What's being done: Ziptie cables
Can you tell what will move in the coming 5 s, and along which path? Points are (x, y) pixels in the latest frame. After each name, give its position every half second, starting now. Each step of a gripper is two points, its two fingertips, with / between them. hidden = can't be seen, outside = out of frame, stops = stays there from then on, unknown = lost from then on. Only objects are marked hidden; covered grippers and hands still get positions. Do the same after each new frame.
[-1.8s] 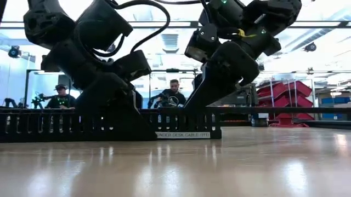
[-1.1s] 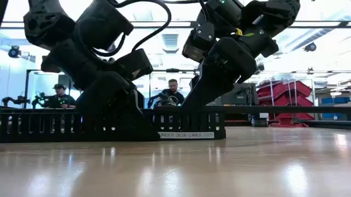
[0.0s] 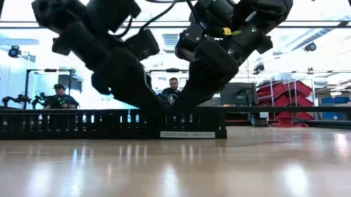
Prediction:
black slotted cable duct with white label: (103, 124) (108, 125) (112, 126) (117, 126) (120, 126) (125, 125) (130, 122) (131, 122) (129, 125) stops
long black duct cover: (279, 110) (280, 110) (282, 110) (284, 109) (286, 109) (285, 108) (278, 102) (270, 103) (264, 109) stops
left gripper: (166, 118)/(167, 115) (140, 128)/(145, 122) (133, 137)/(137, 128) (139, 137)/(139, 129) (142, 138)/(141, 129) (147, 138)/(146, 129) (152, 134)/(151, 126) (147, 129)/(150, 122) (129, 125)/(139, 119) (110, 132)/(122, 123) (95, 139)/(106, 129)
right gripper: (169, 114)/(169, 109) (174, 114)/(174, 109) (179, 115)/(178, 109) (182, 114)/(180, 109) (183, 114)/(181, 108) (180, 113)/(179, 107) (164, 108)/(165, 103) (152, 107)/(154, 103) (150, 110)/(152, 106) (157, 111)/(159, 106) (161, 111)/(163, 106)

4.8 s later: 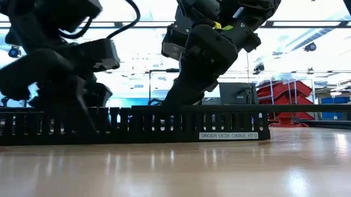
black slotted cable duct with white label: (131, 126) (130, 126) (134, 126) (133, 126) (137, 126) (143, 126) (148, 126) (153, 126) (153, 122) (153, 119) (148, 123)
long black duct cover: (264, 109) (265, 109) (267, 108) (265, 107) (270, 107) (267, 108) (272, 109) (274, 109) (273, 106) (271, 103) (265, 109)
left gripper: (95, 138)/(110, 127) (96, 140)/(104, 130) (99, 140)/(106, 130) (99, 140)/(105, 130) (106, 139)/(109, 129) (112, 140)/(113, 129) (117, 139)/(118, 129) (121, 138)/(121, 129) (125, 133)/(125, 124) (130, 128)/(129, 120) (127, 130)/(127, 121)

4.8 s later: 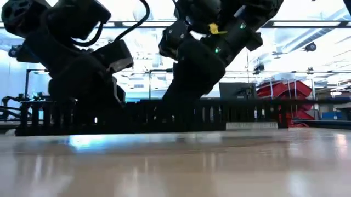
black slotted cable duct with white label: (153, 117) (147, 124) (146, 125) (149, 121) (150, 120) (151, 122) (160, 123) (173, 124) (178, 124) (190, 122) (201, 121)
long black duct cover: (270, 102) (265, 109) (264, 109) (268, 106) (269, 106) (269, 106) (266, 106) (264, 107) (265, 108) (265, 106) (265, 105)
left gripper: (132, 125)/(132, 117) (127, 131)/(127, 122) (127, 132)/(127, 123) (130, 129)/(130, 120) (131, 128)/(130, 120) (131, 131)/(130, 122) (139, 135)/(138, 126) (131, 135)/(137, 126) (121, 136)/(129, 127) (130, 137)/(134, 127) (136, 135)/(138, 126)
right gripper: (161, 105)/(163, 101) (163, 106)/(165, 103) (164, 106)/(165, 102) (165, 114)/(169, 108) (165, 116)/(168, 108) (163, 117)/(167, 109) (163, 117)/(166, 110) (162, 116)/(164, 109) stops

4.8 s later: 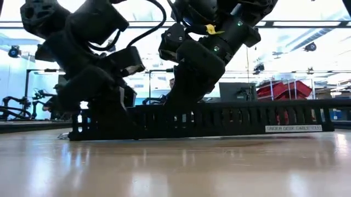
black slotted cable duct with white label: (201, 120) (200, 122) (198, 123) (203, 123) (201, 123) (197, 123) (190, 124) (190, 124) (192, 124) (192, 121) (190, 119)
long black duct cover: (264, 104) (266, 106) (267, 107) (271, 107) (266, 107) (262, 107) (257, 107) (256, 108) (256, 109) (254, 106) (250, 103)
left gripper: (139, 137)/(141, 127) (131, 133)/(133, 125) (123, 129)/(125, 122) (127, 129)/(128, 122) (138, 122)/(140, 118) (137, 126)/(139, 120) (138, 133)/(136, 125) (112, 134)/(119, 126) (96, 135)/(106, 127) (109, 138)/(112, 128) (122, 139)/(121, 129)
right gripper: (161, 114)/(163, 108) (164, 115)/(166, 108) (166, 115)/(168, 109) (168, 116)/(171, 109) (165, 118)/(168, 110) (161, 117)/(164, 110) (155, 115)/(159, 109) (154, 116)/(158, 109) (155, 116)/(159, 109) (153, 113)/(156, 107) (148, 110)/(151, 104)

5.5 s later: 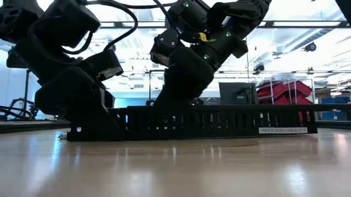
black slotted cable duct with white label: (192, 123) (194, 123) (195, 123) (200, 123) (201, 118) (203, 112) (183, 123) (187, 124) (190, 124) (193, 124) (196, 124)
long black duct cover: (254, 108) (256, 108) (256, 108) (257, 107) (255, 103) (252, 99) (241, 109) (241, 109) (238, 109) (236, 109) (234, 109)
left gripper: (124, 138)/(123, 129) (127, 138)/(126, 129) (127, 138)/(126, 129) (129, 137)/(129, 128) (131, 137)/(132, 127) (133, 125)/(137, 119) (122, 130)/(123, 123) (116, 119)/(122, 115) (108, 125)/(114, 120) (99, 131)/(105, 124) (93, 135)/(99, 127)
right gripper: (151, 113)/(154, 107) (150, 112)/(154, 107) (149, 112)/(152, 106) (150, 112)/(154, 106) (149, 110)/(152, 105) (140, 103)/(144, 99) (143, 112)/(146, 107) (143, 112)/(146, 107) (140, 111)/(143, 107) (136, 110)/(139, 106) (134, 111)/(137, 107)

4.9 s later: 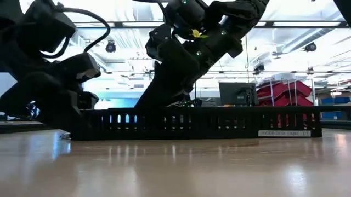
black slotted cable duct with white label: (195, 124) (197, 124) (196, 124) (196, 124) (199, 124) (198, 124) (200, 124) (202, 124) (201, 124) (202, 124) (205, 124)
long black duct cover: (234, 109) (235, 109) (222, 109) (212, 109) stops
right gripper: (133, 110)/(136, 106) (138, 114)/(141, 108) (124, 117)/(128, 110) (115, 115)/(120, 109) (117, 113)/(120, 108) (117, 115)/(120, 109) (110, 114)/(114, 108) (104, 113)/(107, 108) (101, 113)/(105, 108) (105, 110)/(102, 105) (114, 107)/(102, 101)

